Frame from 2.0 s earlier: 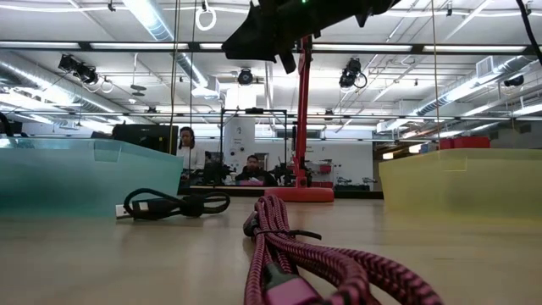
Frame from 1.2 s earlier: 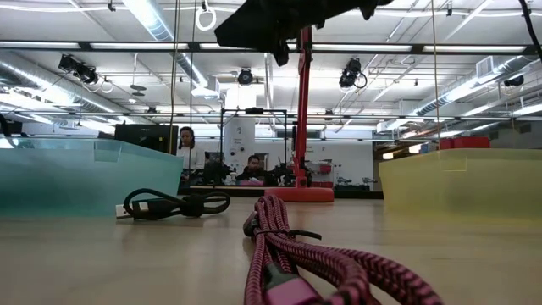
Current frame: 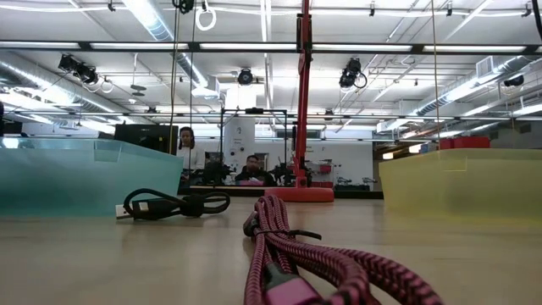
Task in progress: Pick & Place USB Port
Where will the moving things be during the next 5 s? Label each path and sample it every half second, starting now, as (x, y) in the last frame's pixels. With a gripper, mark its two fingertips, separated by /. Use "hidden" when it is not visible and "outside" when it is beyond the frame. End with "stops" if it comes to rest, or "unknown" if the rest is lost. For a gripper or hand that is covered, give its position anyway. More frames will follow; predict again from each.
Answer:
green braided cable: hidden hidden (259, 36) (374, 59) (491, 80) hidden hidden hidden hidden hidden hidden
robot's left gripper: outside outside outside (188, 32)/(183, 26) (168, 58)/(163, 52) (168, 58)/(163, 53) (169, 57)/(164, 52) (170, 56)/(165, 50) stops
robot's right gripper: outside outside outside (359, 67)/(360, 68) (441, 91)/(443, 91) (478, 142)/(487, 137) (403, 128)/(417, 135) (301, 76)/(309, 99) (250, 139)/(260, 157) (236, 154)/(248, 170) (219, 177)/(233, 189)

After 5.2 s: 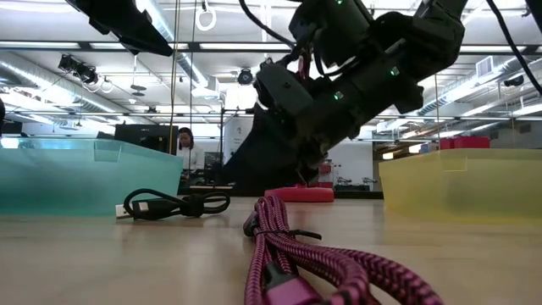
black USB cable: (173, 205) (166, 205) (152, 202) (203, 119) (211, 95) (218, 83) (220, 82) (217, 88) (153, 111) (73, 128) hidden
robot's left gripper: (172, 53)/(167, 47) (172, 53)/(167, 47) (172, 53)/(167, 47) (169, 50)/(163, 42) (201, 48)/(197, 39) (215, 94)/(214, 86) (221, 79)/(221, 79) (215, 91)/(215, 91) (151, 116)/(151, 116) (61, 133)/(60, 133) (59, 135)/(47, 128)
robot's right gripper: (219, 183)/(234, 194) (198, 197)/(214, 205) (209, 204)/(209, 204) (243, 117)/(243, 117) (246, 68)/(246, 68) (244, 65)/(244, 65) (244, 64)/(244, 64) (248, 75)/(248, 75) (256, 93)/(257, 94) (260, 98)/(260, 99) (257, 85)/(258, 87)

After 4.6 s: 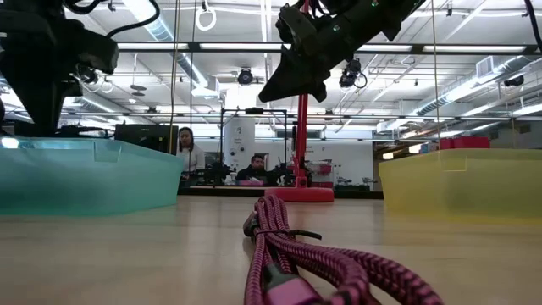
pink braided cable: (315, 263) (315, 263) (315, 263) (315, 263) (315, 263) (312, 263) (307, 264) (302, 264) (334, 254) (303, 230) (345, 145)
robot's left gripper: (53, 134)/(50, 132) (68, 132)/(55, 123) (93, 99)/(69, 77) (103, 83)/(79, 63) (104, 81)/(80, 62) (105, 81)/(82, 63) (108, 79)/(84, 60) (108, 79)/(84, 60) (108, 79)/(84, 59) (108, 79)/(84, 59) (111, 78)/(89, 60)
robot's right gripper: (259, 98)/(260, 99) (257, 81)/(257, 83) (284, 89)/(287, 111) (271, 136)/(287, 185) (276, 156)/(294, 192) (267, 195)/(290, 225) (231, 207)/(262, 239) (214, 191)/(246, 223) (204, 219)/(227, 237) (206, 214)/(207, 215) (278, 151)/(278, 151)

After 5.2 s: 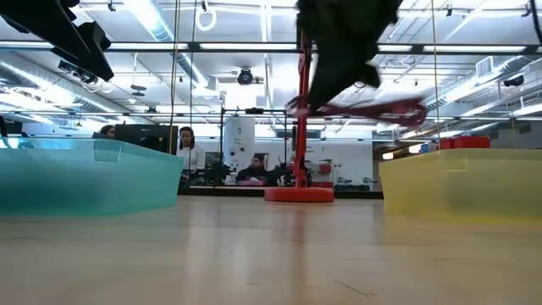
pink braided cable: (362, 111) (483, 103) (498, 140) hidden hidden hidden hidden hidden hidden hidden hidden
robot's left gripper: (111, 79)/(89, 61) (112, 77)/(90, 58) (112, 77)/(90, 58) (115, 76)/(94, 59) (146, 45)/(137, 35) (130, 10)/outside (123, 7)/outside (122, 10)/outside (122, 13)/outside (129, 20)/(119, 6) (142, 71)/(142, 69)
robot's right gripper: (308, 108)/(308, 109) (429, 112)/(429, 112) (470, 141)/(471, 140) (448, 147)/(455, 142) (364, 110)/(371, 110) (344, 50)/(350, 52) (363, 44)/(364, 49) (369, 46)/(368, 53) (369, 47)/(368, 53) (396, 60)/(395, 67) (410, 82)/(408, 87)

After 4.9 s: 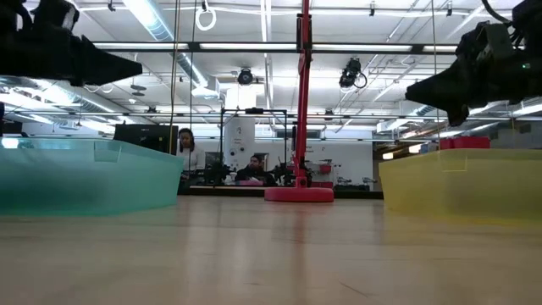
robot's left gripper: (141, 68)/(140, 66) (143, 77)/(146, 76) (142, 80)/(147, 80) (143, 80)/(147, 80) (143, 80)/(147, 80) (140, 84)/(148, 86) (131, 90)/(143, 90) (118, 52)/(82, 37) (139, 70)/(118, 55) (140, 64)/(118, 48) (140, 63)/(118, 47)
robot's right gripper: (406, 90)/(405, 95) (426, 35)/(424, 42) (419, 54)/(418, 61) (418, 83)/(416, 88) stops

